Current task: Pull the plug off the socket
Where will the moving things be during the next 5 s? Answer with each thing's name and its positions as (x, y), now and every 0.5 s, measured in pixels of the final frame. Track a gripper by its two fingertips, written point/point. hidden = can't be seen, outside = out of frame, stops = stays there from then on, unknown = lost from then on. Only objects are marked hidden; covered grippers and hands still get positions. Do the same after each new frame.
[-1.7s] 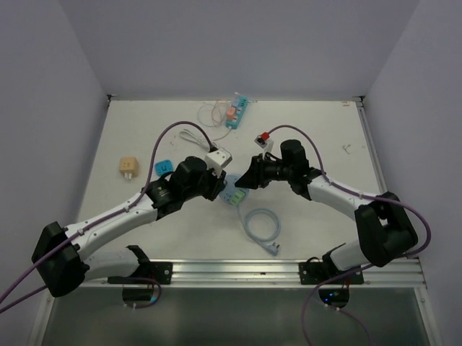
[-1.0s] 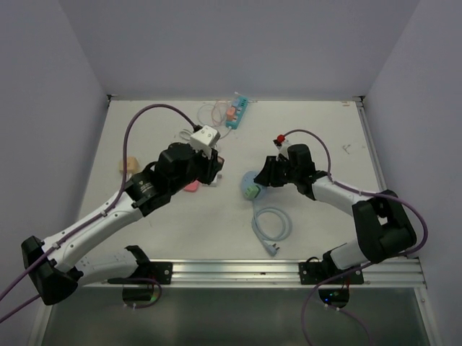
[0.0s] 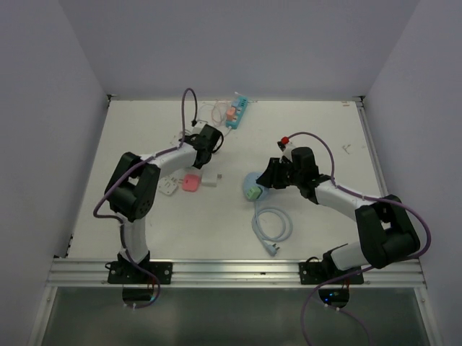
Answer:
round light blue socket: (256, 186) (256, 186) (256, 186) (256, 186) (256, 186) (256, 186) (254, 184) (260, 180) stops
green plug: (253, 193) (253, 193) (253, 193) (253, 193) (253, 193) (253, 193) (252, 190) (236, 179) hidden hidden hidden
robot's left gripper: (182, 159)/(187, 160) (177, 160)/(191, 163) (184, 153)/(207, 157) (221, 174)/(241, 187) (242, 183)/(257, 196) (251, 190)/(258, 197) (250, 190)/(254, 194) (238, 179)/(243, 185) (205, 176)/(211, 178) (196, 187)/(202, 189) (195, 188)/(211, 197)
robot's right gripper: (258, 181)/(263, 180) (258, 181)/(263, 180) (258, 181)/(263, 180) (257, 181)/(262, 180) (257, 181)/(262, 181) (257, 181)/(261, 181) (254, 178)/(259, 178) (265, 174)/(270, 174) stops

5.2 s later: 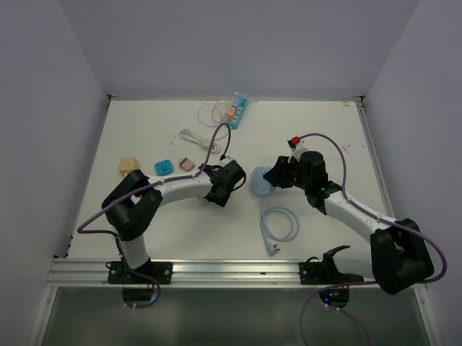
round light blue socket: (263, 180) (284, 171) (330, 133) (321, 152) (325, 158) (327, 157) (327, 157) (332, 156) stops
robot's left gripper: (195, 188)/(215, 198) (186, 164)/(211, 170) (155, 163)/(181, 165) (151, 165)/(178, 165) stops
robot's right gripper: (265, 175)/(270, 174) (287, 166)/(292, 168) (335, 128)/(339, 132) (325, 146)/(329, 151) (324, 151)/(338, 162) (274, 161)/(289, 164) (275, 174)/(286, 176) (300, 175)/(311, 179) (242, 149)/(254, 148) (201, 142)/(215, 134) (210, 150)/(217, 146)

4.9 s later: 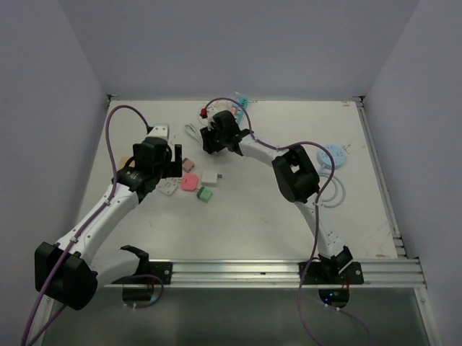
teal power strip: (237, 113) (254, 132) (272, 150) (282, 162) (283, 162) (279, 164) (259, 170) (257, 171) (256, 172) hidden hidden
orange charger plug: (230, 113) hidden hidden hidden hidden (280, 169) (260, 176) (259, 176) (258, 177) hidden hidden
light blue charger plug: (235, 105) (253, 124) (271, 143) (282, 154) (283, 155) (278, 156) (257, 164) (255, 164) (255, 164) hidden hidden
robot's left gripper: (150, 165)/(176, 165) (150, 164)/(177, 165) (151, 164)/(178, 165) (152, 165)/(178, 165) (153, 165)/(179, 166) (154, 166)/(180, 167) (155, 166)/(181, 168) (158, 167)/(184, 169) (198, 168)/(222, 170) (250, 174)/(271, 178) (251, 175)/(267, 178)
robot's right gripper: (206, 148)/(213, 144) (247, 159)/(254, 156) (264, 201)/(273, 200) (271, 190)/(288, 188) (299, 162)/(307, 165) (284, 161)/(290, 163) (262, 171)/(270, 172) (262, 174)/(270, 174) (275, 171)/(284, 172) (283, 172)/(290, 176) (278, 170)/(284, 173)

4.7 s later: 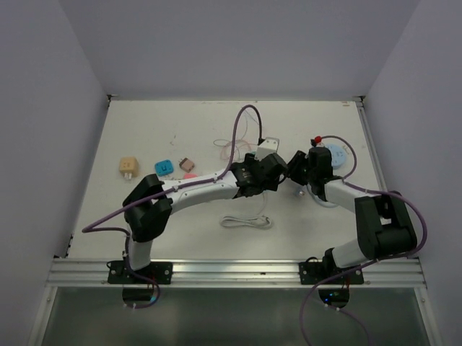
orange charger plug: hidden hidden hidden hidden (245, 180) (242, 180) (241, 176) (233, 172) (219, 174) hidden (211, 176)
robot's left gripper: (253, 175)/(272, 179) (248, 174)/(262, 176) (248, 174)/(256, 175) (241, 177)/(248, 176) (240, 178)/(247, 177) (235, 181)/(242, 180) (235, 172)/(241, 170) (237, 174)/(243, 173) (203, 170)/(209, 167) (194, 169)/(212, 162) (208, 158)/(230, 152)
robot's right gripper: (281, 170)/(287, 173) (275, 170)/(281, 173) (261, 174)/(267, 177) (253, 174)/(260, 178) (250, 177)/(254, 178) (248, 180)/(252, 181) (253, 173)/(258, 175) stops

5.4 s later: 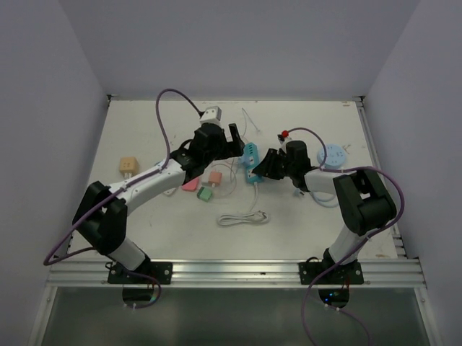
green plug: (205, 194) (205, 194) (205, 194) (204, 195) (203, 196) (198, 200) stops
teal power strip: (252, 163) (252, 163) (252, 163) (249, 163) (254, 160) (262, 158) (266, 159) stops
orange charger plug: (215, 178) (215, 178) (215, 178) (214, 185) (214, 187) (208, 189) stops
light blue charger plug: (243, 158) hidden hidden hidden hidden (218, 158) stops
robot's left gripper: (220, 147)/(243, 145) (233, 160)/(252, 159) (241, 164)/(248, 163) (238, 165)/(244, 163) (226, 160)/(232, 158) (209, 161)/(218, 157) (198, 155)/(219, 148) (159, 140)/(185, 133) (86, 145)/(118, 131) (73, 180)/(99, 163) (68, 184)/(92, 165)
robot's right gripper: (255, 171)/(259, 172) (254, 171)/(259, 172) (254, 171)/(259, 172) (254, 171)/(259, 172) (257, 168)/(263, 169) (265, 165)/(270, 167) (269, 171)/(281, 176) (284, 159)/(306, 165) (338, 142)/(367, 150) (351, 170)/(383, 176) (350, 171)/(381, 177)

